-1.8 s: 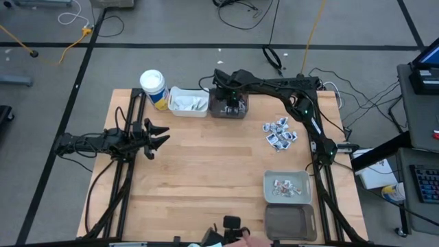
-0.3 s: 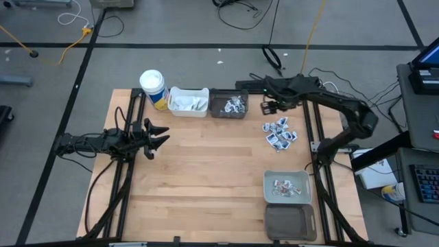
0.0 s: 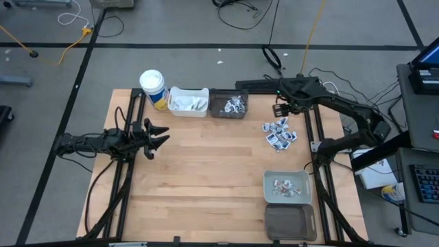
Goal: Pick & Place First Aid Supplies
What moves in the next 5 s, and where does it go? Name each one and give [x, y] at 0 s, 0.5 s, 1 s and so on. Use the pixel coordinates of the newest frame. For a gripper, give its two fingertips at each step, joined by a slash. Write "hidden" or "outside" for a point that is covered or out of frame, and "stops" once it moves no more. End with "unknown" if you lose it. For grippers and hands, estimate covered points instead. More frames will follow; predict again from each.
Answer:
small white and blue packet: [282, 121] [282, 121] [282, 121] [282, 122] [282, 122] [283, 123] [289, 131] [292, 162] hidden hidden hidden
robot's right gripper: [286, 112]/[296, 110] [285, 113]/[295, 113] [282, 118]/[291, 118] [281, 121]/[290, 121] [281, 118]/[282, 118] [284, 118]/[284, 118] [292, 128]/[292, 128] [294, 158]/[294, 158] [295, 191]/[295, 191] [294, 213]/[294, 213] [291, 216]/[297, 213]

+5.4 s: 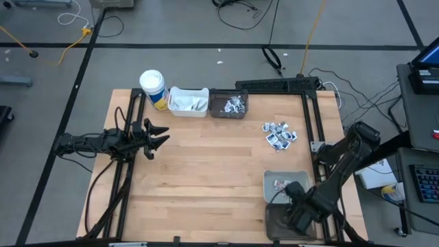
robot's right gripper: [291, 210]/[300, 206] [285, 180]/[293, 175] [273, 146]/[281, 142] [273, 134]/[280, 131] [274, 147]/[281, 143] [276, 148]/[281, 145] [279, 146]/[280, 145] [278, 138]/[278, 138] [284, 149]/[284, 149] [295, 185]/[295, 185] [298, 214]/[298, 214]

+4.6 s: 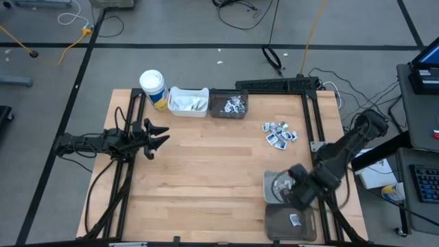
robot's right gripper: [297, 192]/[297, 192] [296, 219]/[296, 219] [290, 222]/[295, 219] [288, 224]/[296, 218] [289, 227]/[298, 221] [282, 204]/[292, 200] [278, 173]/[287, 168] [285, 145]/[294, 142] [279, 140]/[288, 138] [274, 142]/[283, 143] [276, 141]/[283, 142]

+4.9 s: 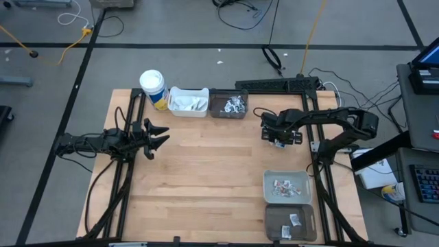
small white and blue packet: [281, 145] [282, 144] [283, 143] hidden hidden [289, 224] [285, 222] stops
robot's right gripper: [275, 141]/[283, 142] [281, 142]/[281, 142] [285, 142]/[285, 142] [296, 143]/[296, 143] [300, 181]/[300, 181] [299, 213]/[299, 213] [294, 222]/[297, 221] [290, 220]/[298, 216] [280, 178]/[288, 174] [272, 144]/[279, 139] [269, 134]/[275, 130]

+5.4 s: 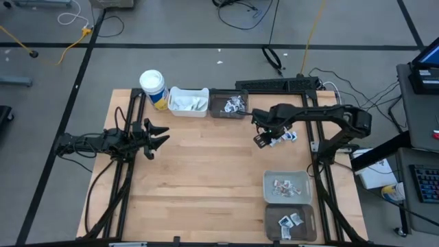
small white and blue packet: [270, 140] [270, 140] hidden hidden hidden hidden hidden [287, 222] [285, 223] stops
robot's right gripper: [268, 141]/[274, 137] [267, 145]/[273, 142] [270, 142]/[271, 142] [271, 140]/[271, 140] [279, 140]/[279, 140] [286, 165]/[286, 165] [293, 197]/[293, 197] [297, 220]/[297, 220] [287, 228]/[289, 227] [285, 228]/[292, 224] [288, 191]/[296, 187]

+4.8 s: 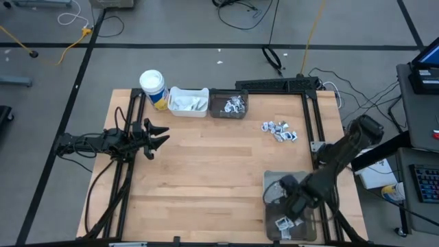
robot's right gripper: [285, 206]/[292, 203] [290, 176]/[297, 173] [284, 168]/[291, 165] [287, 146]/[294, 144] [293, 135]/[300, 135] [293, 135]/[299, 137] [297, 136]/[299, 137] [298, 133]/[298, 133] [301, 140]/[301, 140] [297, 175]/[297, 175] [296, 215]/[296, 215]

